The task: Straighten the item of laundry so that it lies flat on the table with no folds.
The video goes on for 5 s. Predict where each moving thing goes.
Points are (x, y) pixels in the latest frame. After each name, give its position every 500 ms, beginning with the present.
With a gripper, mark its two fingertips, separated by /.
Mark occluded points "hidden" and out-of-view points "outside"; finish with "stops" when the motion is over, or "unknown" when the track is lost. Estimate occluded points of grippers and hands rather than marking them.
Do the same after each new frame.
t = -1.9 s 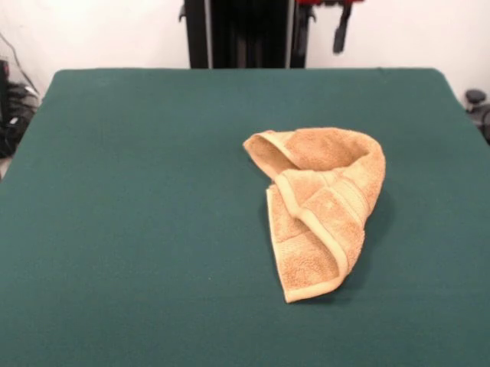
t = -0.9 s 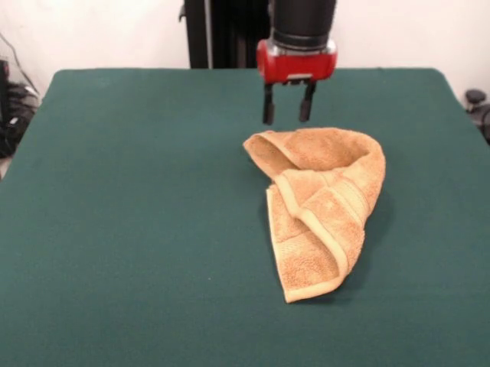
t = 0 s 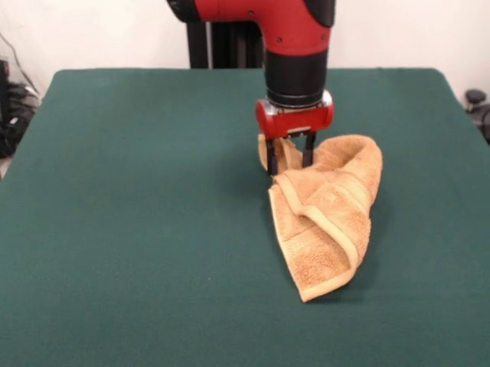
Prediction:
orange towel: (324, 208) (326, 210) (327, 211) (329, 212) (326, 211) (317, 210) (310, 209) (301, 207) (276, 200) (242, 194) (215, 198)
gripper: (306, 171)/(280, 175) (309, 174)/(283, 179) (301, 178)/(300, 178) (305, 176)/(304, 176) (302, 148)/(302, 148) (291, 98)/(290, 98) (291, 93)/(290, 93) (279, 96)/(279, 96) (254, 90)/(253, 90) (210, 83)/(209, 83) (179, 96)/(179, 96)

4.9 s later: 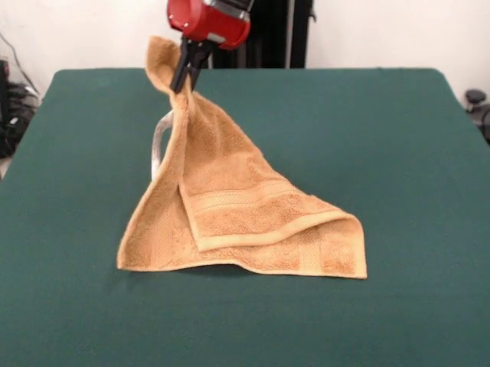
orange towel: (216, 196) (211, 203) (199, 196) stops
gripper: (183, 92)/(183, 92) (173, 115)/(172, 115) (135, 123)/(134, 123) (134, 133)/(133, 133) (137, 136)/(112, 137) (135, 111)/(109, 111) (161, 131)/(134, 133) (202, 157)/(177, 162) (202, 159)/(177, 164) (202, 159)/(177, 165) (192, 163)/(192, 163)

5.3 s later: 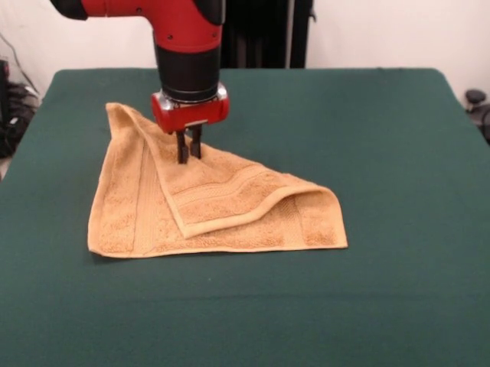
orange towel: (195, 196) (201, 192) (208, 186) (217, 189) (218, 190) (221, 189) (237, 182) (258, 174) stops
gripper: (192, 163)/(192, 163) (205, 149)/(205, 149) (228, 131)/(228, 131) (240, 132)/(240, 132) (228, 139)/(228, 139) (241, 143)/(241, 143) (269, 135)/(269, 135) (300, 130)/(300, 130) (307, 118)/(302, 133) (301, 103)/(296, 118) (303, 112)/(296, 127)

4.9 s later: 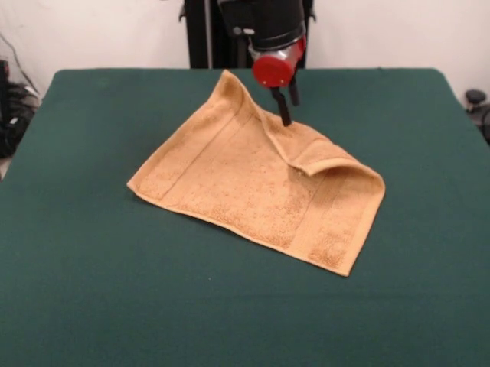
gripper: (299, 105)/(292, 120) (319, 149)/(311, 165) (309, 162)/(297, 179) (295, 161)/(280, 177) (287, 166)/(270, 182) (282, 176)/(265, 191) (288, 188)/(273, 201) (290, 182)/(275, 195) (280, 181)/(264, 193) (281, 181)/(265, 193) (292, 180)/(277, 193)

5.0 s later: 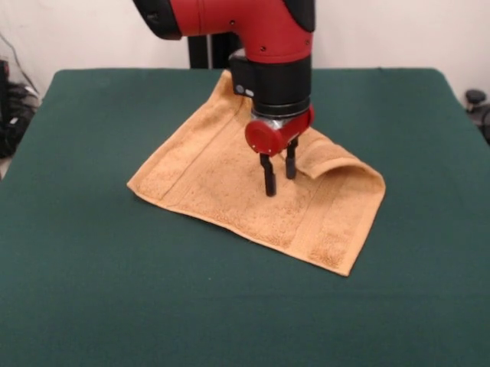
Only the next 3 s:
orange towel: (261, 174) (263, 173) (272, 168) stops
gripper: (292, 180)/(277, 193) (300, 178)/(284, 191) (307, 163)/(291, 176) (311, 133)/(295, 148) (313, 129)/(297, 144) (299, 137)/(279, 147) (276, 124)/(254, 131)

